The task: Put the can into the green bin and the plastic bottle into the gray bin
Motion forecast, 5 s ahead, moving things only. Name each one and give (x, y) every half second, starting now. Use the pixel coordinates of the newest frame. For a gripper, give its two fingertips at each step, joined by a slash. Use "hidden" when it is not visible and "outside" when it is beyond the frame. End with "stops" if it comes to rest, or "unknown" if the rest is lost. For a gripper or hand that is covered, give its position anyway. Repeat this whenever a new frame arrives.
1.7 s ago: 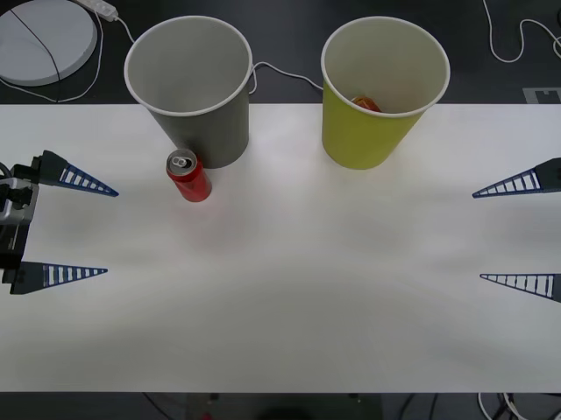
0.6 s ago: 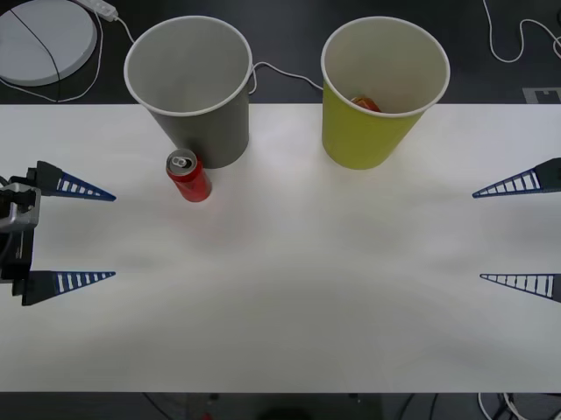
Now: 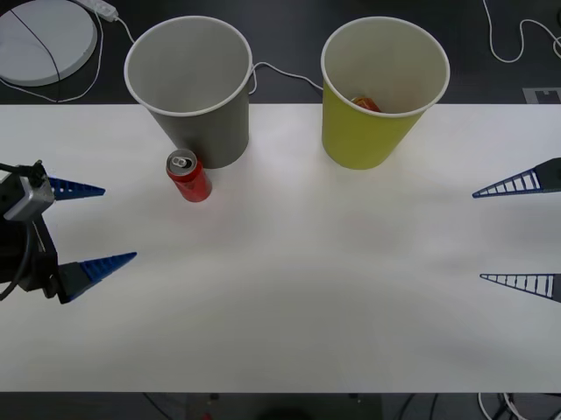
robot's left gripper: (133, 253)/(105, 195) (156, 230)/(112, 188) (173, 223)/(124, 190) (182, 223)/(135, 193) (195, 219)/(148, 193) (207, 211)/(161, 188) (213, 202)/(167, 181) (216, 190)/(170, 169) (221, 182)/(176, 162) (213, 177)/(185, 165) (203, 174)/(193, 170)

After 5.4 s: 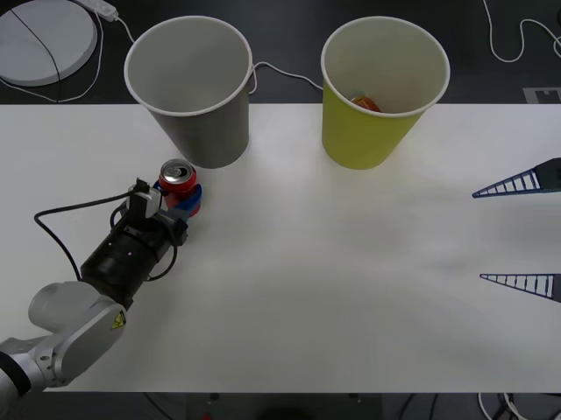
red soda can: (180, 188) (163, 194) (148, 197) (137, 191) (128, 170) (128, 145) (167, 103) (244, 72) (321, 41) (395, 11) (410, 17)
robot's left gripper: (195, 184)/(185, 180) (180, 191)/(169, 186) (165, 197)/(155, 190) (156, 203)/(148, 195) (143, 184)/(135, 174) (144, 159)/(138, 148) (185, 122)/(180, 109) (264, 84)/(258, 71) (351, 45)/(344, 33) (408, 18)/(397, 7) (424, 17)/(414, 6)

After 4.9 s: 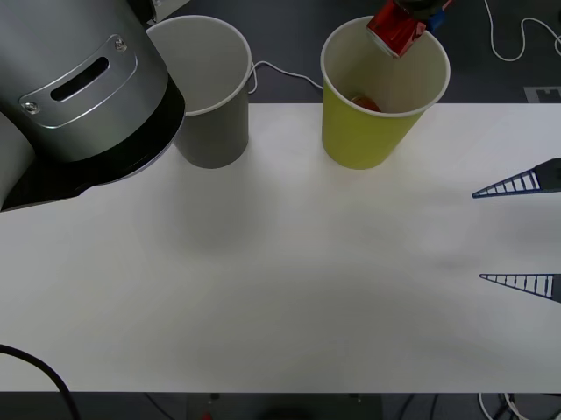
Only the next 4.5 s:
red soda can: (412, 12) (400, 46) (364, 97) (375, 105) (384, 109) stops
robot's left gripper: (424, 17)/(414, 7) (439, 22)/outside (429, 24)/outside (354, 34)/outside (259, 78)/(239, 17) (165, 123)/(154, 58) (118, 179)/(117, 112) (105, 225)/(114, 157) (103, 253)/(115, 186) (109, 256)/(119, 189)

